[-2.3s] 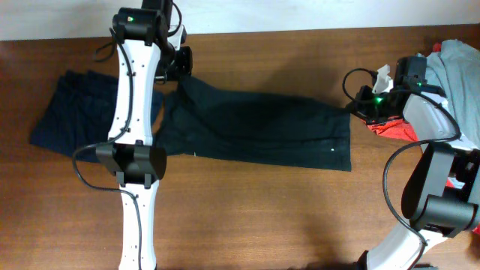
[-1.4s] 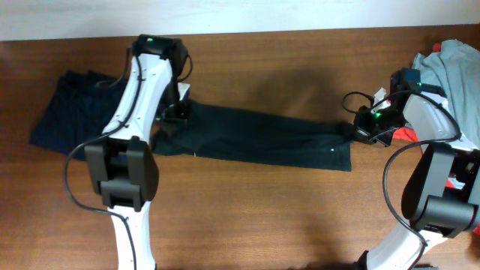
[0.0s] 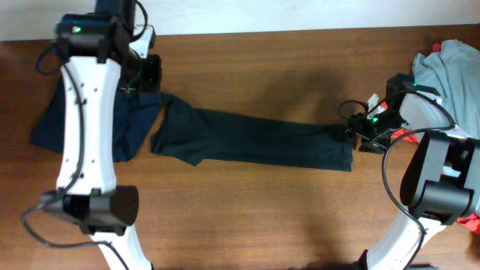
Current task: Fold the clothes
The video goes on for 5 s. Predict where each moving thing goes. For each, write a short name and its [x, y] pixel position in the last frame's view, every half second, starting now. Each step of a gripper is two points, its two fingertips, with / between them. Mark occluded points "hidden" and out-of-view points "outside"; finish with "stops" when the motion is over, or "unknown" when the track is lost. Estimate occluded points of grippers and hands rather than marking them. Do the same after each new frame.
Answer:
black shirt with white logo: [245, 138] [244, 138] [247, 137] [257, 135] [250, 135] stops
robot's left gripper: [143, 86]/[155, 86] [139, 80]/[152, 81] [139, 80]/[152, 80] [139, 76]/[152, 77] [139, 77]/[152, 77] [138, 76]/[153, 77] [137, 74]/[154, 74] [137, 75]/[154, 75] [141, 92]/[166, 92] [176, 136]/[204, 129] [192, 141]/[212, 132]
robot's right gripper: [340, 139]/[359, 149] [333, 145]/[342, 150] [357, 144]/[357, 144] [331, 125]/[332, 125] [288, 129]/[290, 129] [258, 125]/[270, 125] [298, 128]/[301, 129] [253, 146]/[254, 147] [248, 124]/[263, 123] [305, 109]/[326, 114] [308, 108]/[329, 114]

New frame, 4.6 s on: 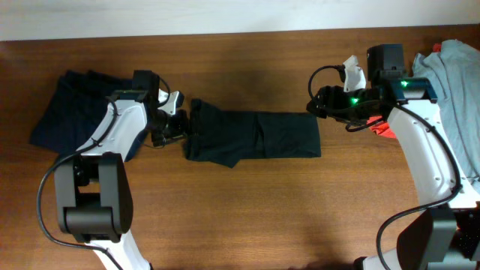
black shirt with white logo: [249, 135] [251, 135] [246, 135] [202, 128] [201, 130] [211, 133] [210, 132] [208, 131] [208, 130] [212, 130] [213, 131]
robot's left gripper: [177, 139]/[205, 131] [198, 140]/[216, 132] [208, 146]/[208, 146] [156, 111]/[156, 111] [194, 117]/[194, 117] [211, 123]/[218, 126] [209, 113]/[230, 125] [171, 107]/[198, 106] [180, 126]/[204, 118] [172, 132]/[194, 123] [178, 129]/[201, 117]
robot's right gripper: [308, 108]/[328, 114] [308, 108]/[329, 113] [308, 110]/[329, 116] [308, 110]/[329, 115] [308, 110]/[329, 116] [309, 111]/[329, 117] [309, 113]/[329, 118] [309, 113]/[329, 118] [309, 113]/[329, 119] [309, 115]/[329, 121] [289, 120]/[289, 120]

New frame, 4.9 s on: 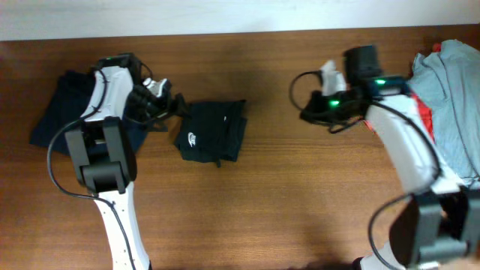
black shirt with white logo: [212, 130] [218, 132] [225, 134] [230, 135] [236, 136] [235, 139] [209, 123] [152, 115] [113, 114] [109, 118] [109, 118]
robot's left gripper: [170, 129]/[193, 117] [190, 132]/[208, 117] [207, 136]/[224, 121] [214, 134]/[225, 121] [225, 133]/[233, 125] [227, 134]/[228, 133] [202, 114]/[203, 113] [151, 107]/[153, 105] [94, 115]/[96, 113] [52, 141]/[83, 123] [60, 130]/[80, 114]
robot's right gripper: [301, 116]/[302, 117] [258, 135]/[258, 135] [249, 138]/[249, 138] [250, 139]/[250, 140] [250, 140]/[250, 140] [260, 149]/[260, 149] [285, 144]/[285, 144] stops

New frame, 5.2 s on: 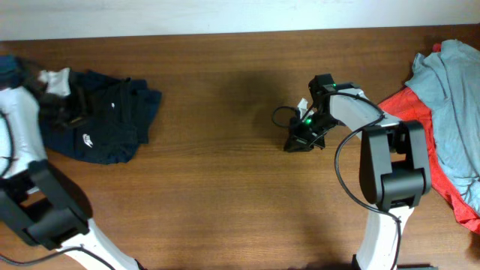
robot's left gripper: [87, 121]/[109, 108] [86, 81]/[137, 97] [86, 103]/[138, 120] [85, 103]/[137, 120] [85, 103]/[137, 120] [85, 103]/[137, 120] [85, 104]/[137, 120] [85, 104]/[137, 120] [85, 104]/[137, 120] [65, 119]/[123, 131] [110, 172]/[154, 177]
robot's right gripper: [285, 149]/[288, 150] [313, 95]/[332, 93] [320, 118]/[360, 110] [317, 131]/[354, 125] [331, 117]/[376, 94] [349, 166]/[395, 155] [325, 184]/[362, 173] [317, 187]/[352, 173] stops

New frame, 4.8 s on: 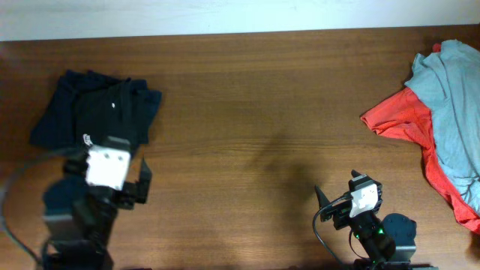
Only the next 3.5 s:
robot's left gripper: [93, 152]/[142, 160] [118, 182]/[160, 185] [119, 173]/[161, 176] stops

